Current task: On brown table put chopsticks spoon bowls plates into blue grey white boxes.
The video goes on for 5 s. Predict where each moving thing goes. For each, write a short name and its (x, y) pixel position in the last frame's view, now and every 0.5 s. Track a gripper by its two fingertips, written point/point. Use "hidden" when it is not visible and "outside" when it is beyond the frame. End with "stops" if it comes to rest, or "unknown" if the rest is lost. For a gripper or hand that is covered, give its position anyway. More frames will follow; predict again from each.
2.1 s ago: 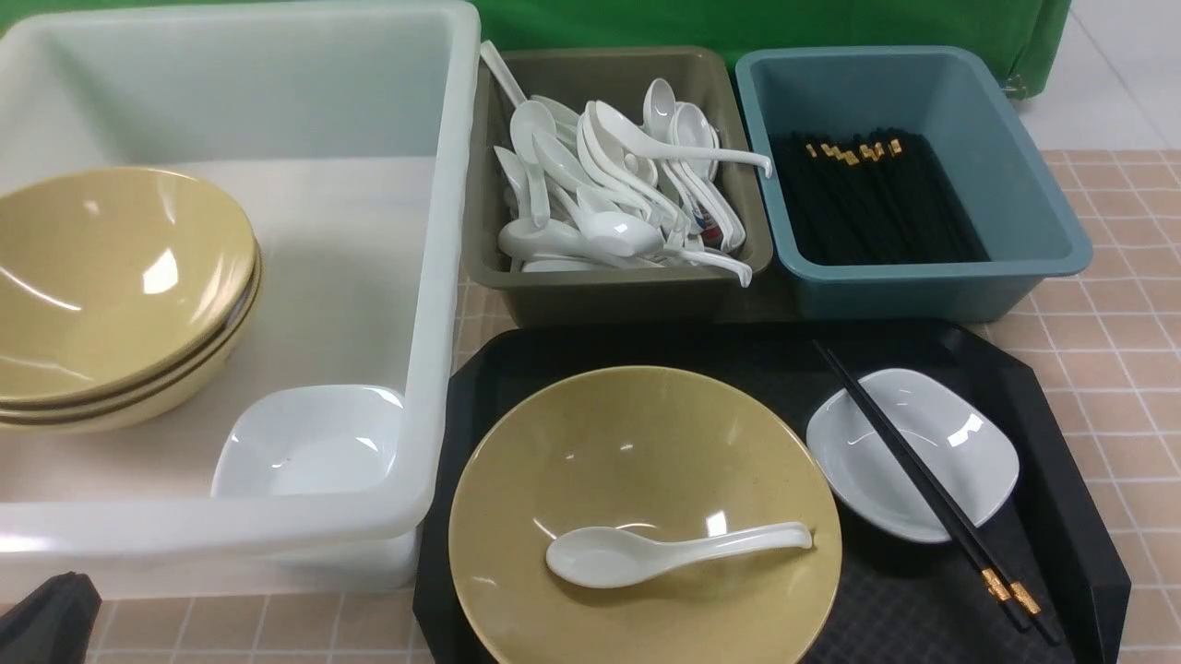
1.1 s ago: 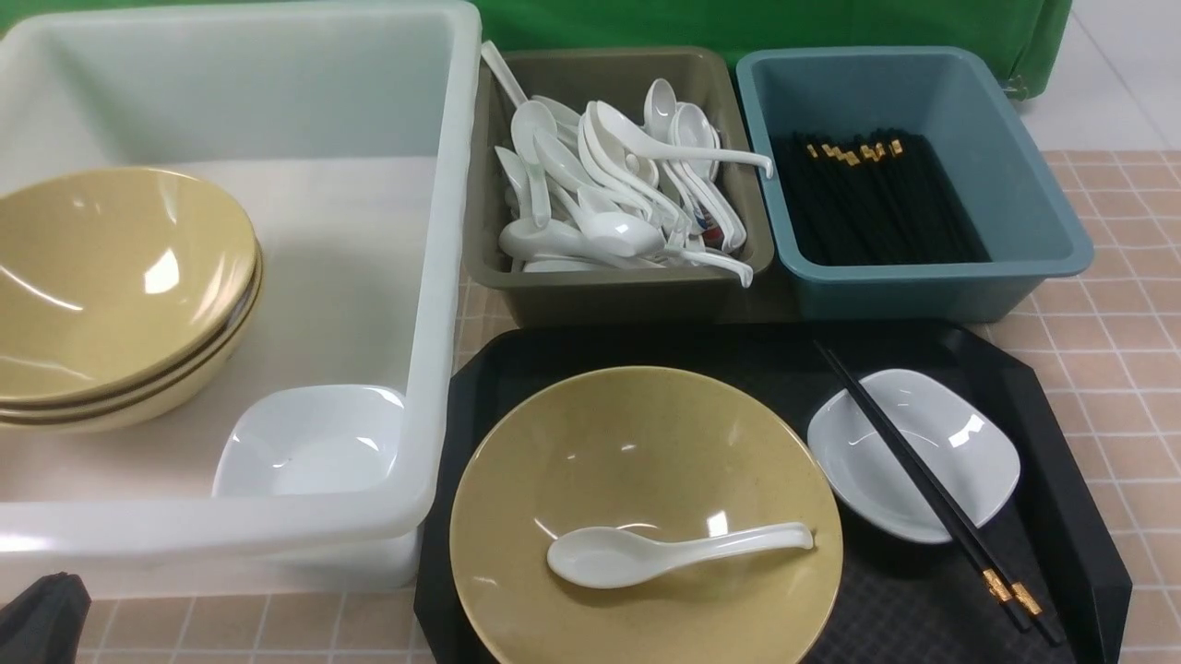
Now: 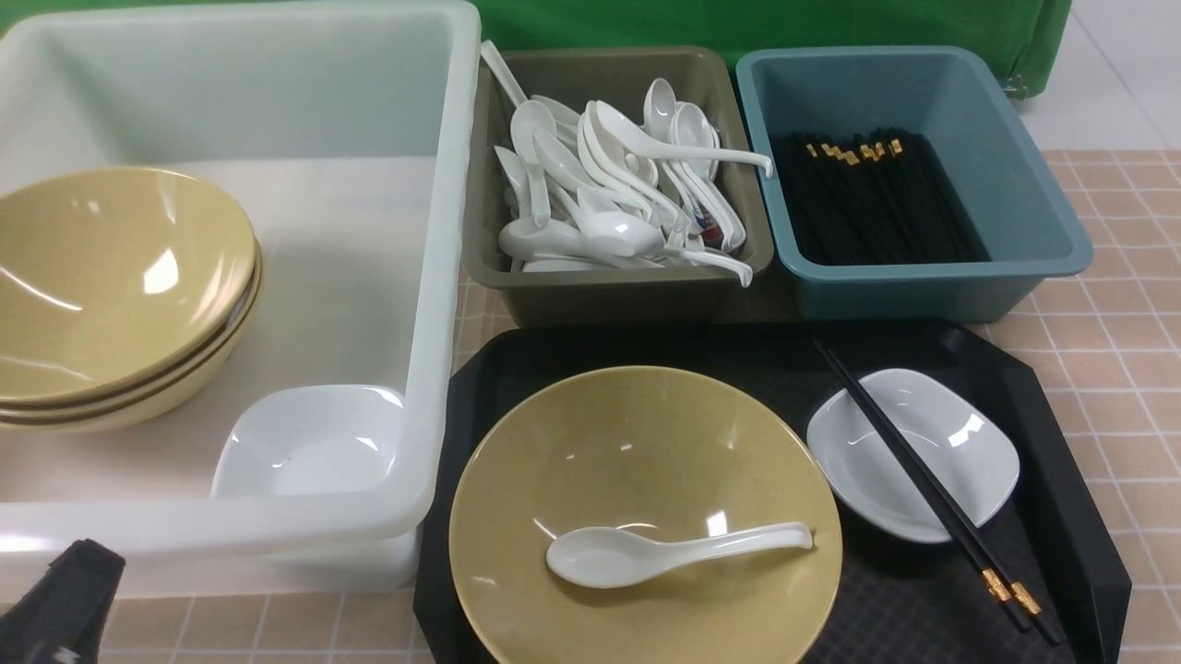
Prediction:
black chopsticks with gold bands: (936, 492) (936, 492) (936, 492) (936, 492) (936, 492) (936, 492) (942, 468) (919, 272) (886, 129) (883, 191) (882, 203)
robot's left gripper: (107, 560)/(107, 560) (123, 540)/(123, 539) (127, 470)/(127, 470) (228, 440)/(228, 440) (463, 433)/(463, 433) (456, 425)/(456, 425) (464, 412)/(464, 412) (489, 398)/(489, 398) (477, 417)/(477, 417) (453, 396)/(454, 396) (275, 384)/(275, 384)
robot's right gripper: outside outside outside (1166, 463)/(1171, 459) (940, 426)/(963, 412) (882, 485)/(935, 454) (901, 471)/(918, 462) (900, 115)/(921, 106) (857, 79)/(876, 76) (857, 59)/(914, 52) outside

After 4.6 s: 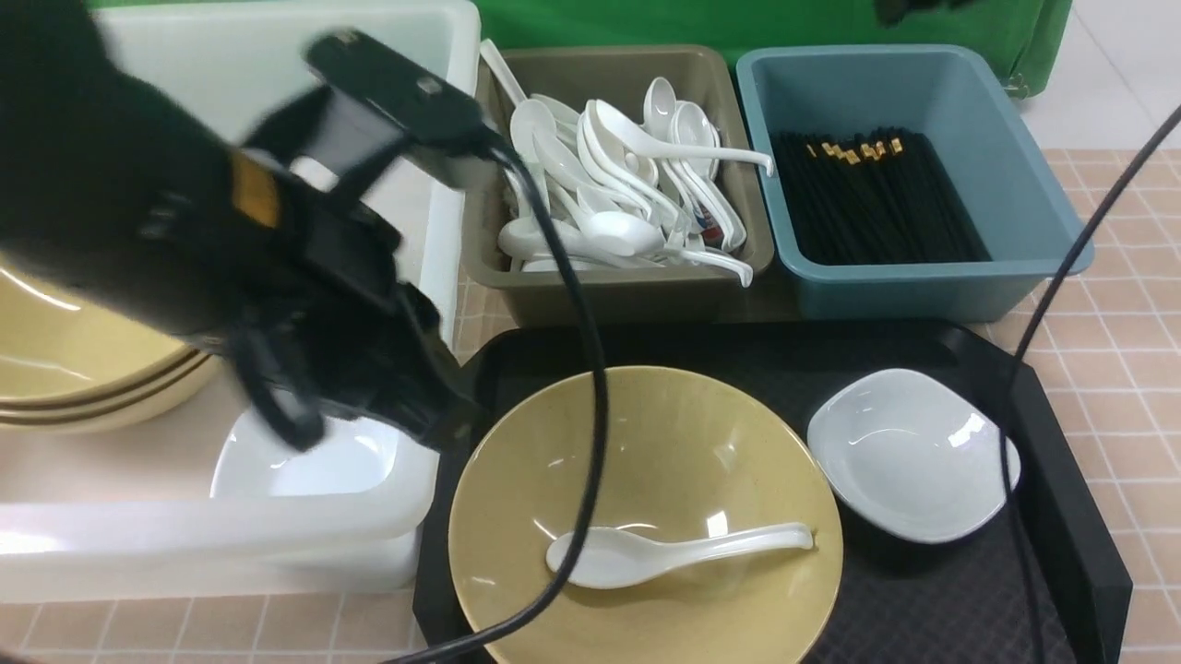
white soup spoon: (668, 553) (668, 553) (667, 556) (666, 559) (664, 563) (632, 241) (654, 62) (670, 118) stops
robot's left gripper: (432, 372)/(432, 372) (252, 426)/(252, 426) (338, 632)/(338, 633) (377, 643)/(377, 643) (377, 642)/(377, 642) (272, 289)/(272, 289) (417, 219)/(417, 219) (453, 210)/(453, 210) (575, 277)/(576, 278) (580, 348)/(627, 399) (579, 420)/(606, 448)
robot's right gripper: (885, 6)/outside (809, 99)/(865, 42) (816, 632)/(803, 544) (729, 572)/(716, 489) (721, 580)/(716, 548) (663, 233)/(671, 209) (640, 99)/(662, 92) (696, 82)/(760, 42) (897, 184)/(919, 163) (1094, 492)/(1106, 477) (1070, 459)/(1082, 445)

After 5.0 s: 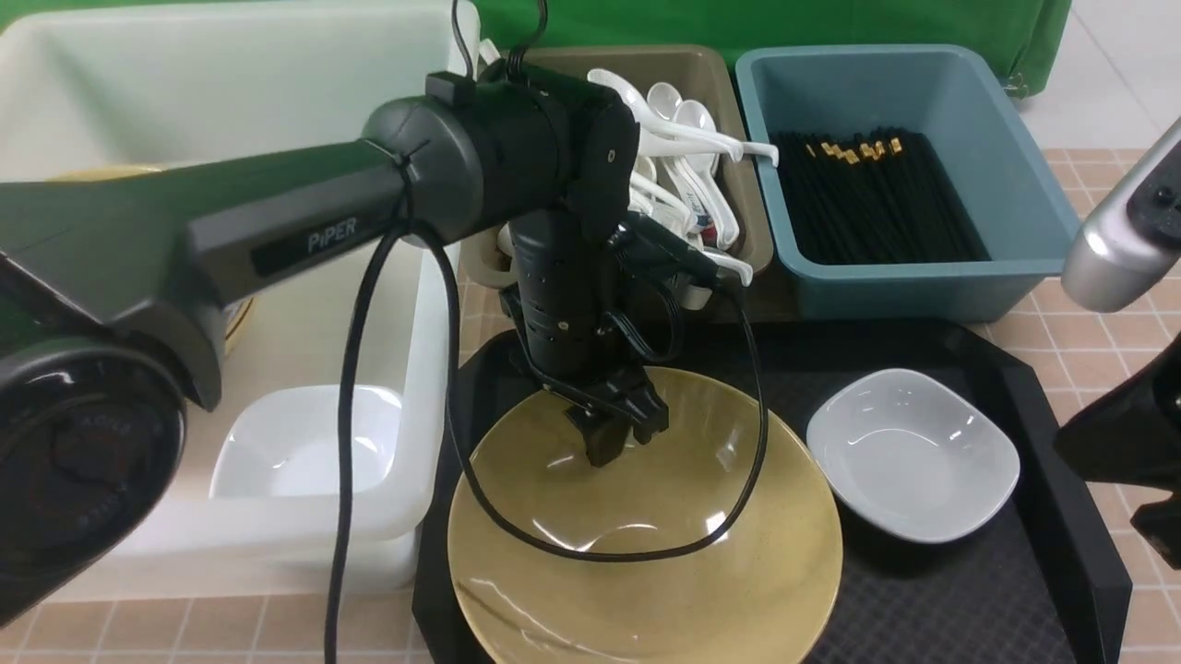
large tan bowl: (644, 522) (657, 467) (364, 218) (125, 162) (89, 222) (57, 257) (69, 268) stops
small white dish: (913, 454) (913, 454) (913, 454) (913, 454) (913, 454) (913, 454) (913, 454) (913, 454) (913, 454) (845, 400) (673, 267)
robot's left gripper: (579, 420)/(606, 448) (582, 342)/(582, 343) (223, 149)/(224, 149) outside outside outside (116, 12)/(171, 9) (746, 340)/(748, 342) (795, 400)/(859, 432) (830, 450)/(853, 459) (654, 228)/(654, 228)
robot's right gripper: (1070, 459)/(1082, 445) (1032, 351)/(1036, 345) (692, 235)/(695, 228) (475, 295)/(478, 287) (510, 301)/(512, 292) (531, 304)/(533, 294) (739, 205)/(744, 197) (1161, 388)/(1169, 382) outside outside (1108, 458)/(1114, 450)

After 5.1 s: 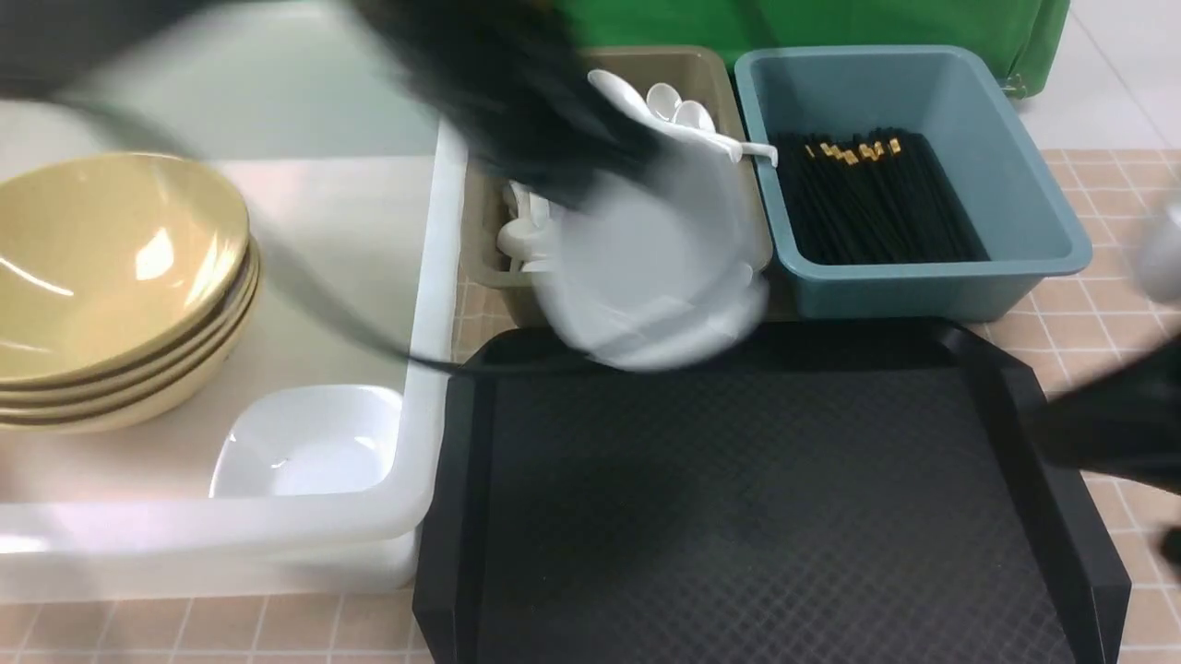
small white dish: (650, 249) (334, 282) (321, 355) (308, 427) (304, 446) stops
robot's left gripper: (576, 187)/(577, 187) (114, 318)/(115, 318) (233, 383)/(238, 383) (161, 341)/(250, 353) outside/(25, 375) outside (42, 546)/(42, 546) stops
robot's right gripper: (1041, 444)/(1047, 436) (563, 420)/(568, 409) (561, 417)/(566, 404) (607, 419)/(611, 404) (745, 434)/(751, 417) (848, 389)/(857, 369) (848, 412)/(857, 390) (920, 379)/(925, 371) outside outside outside

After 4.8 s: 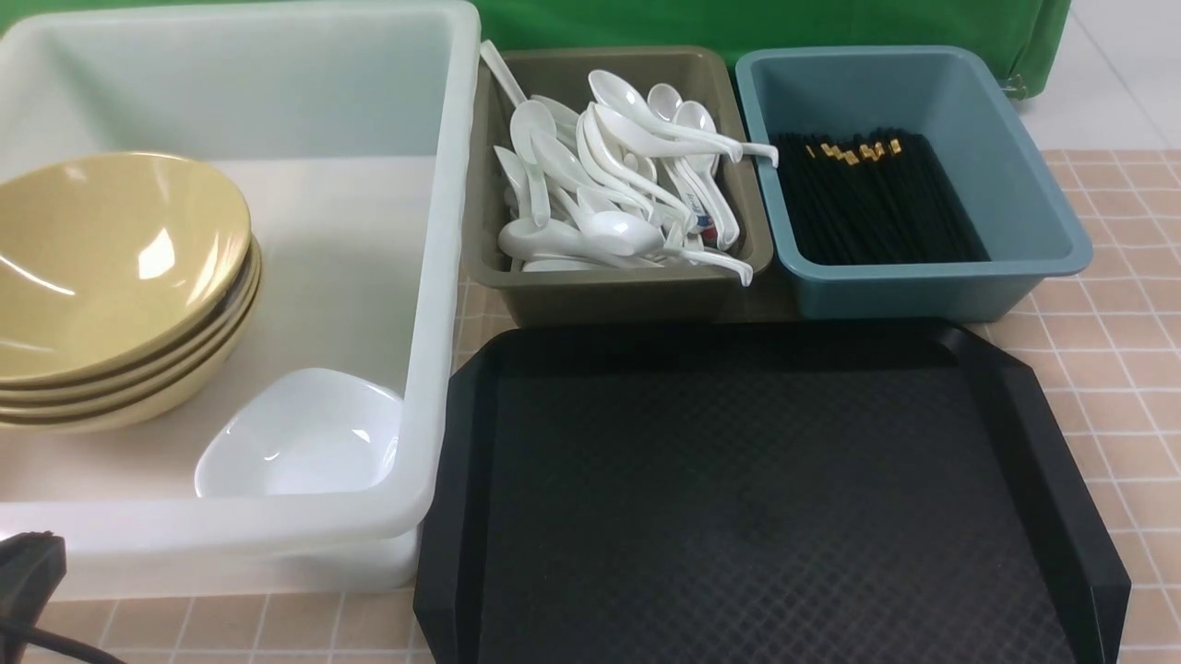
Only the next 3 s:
robot's left gripper: (47, 553)/(47, 553) (47, 553)/(47, 553) (62, 539)/(63, 539) (46, 544)/(46, 544) (81, 592)/(81, 592) stops

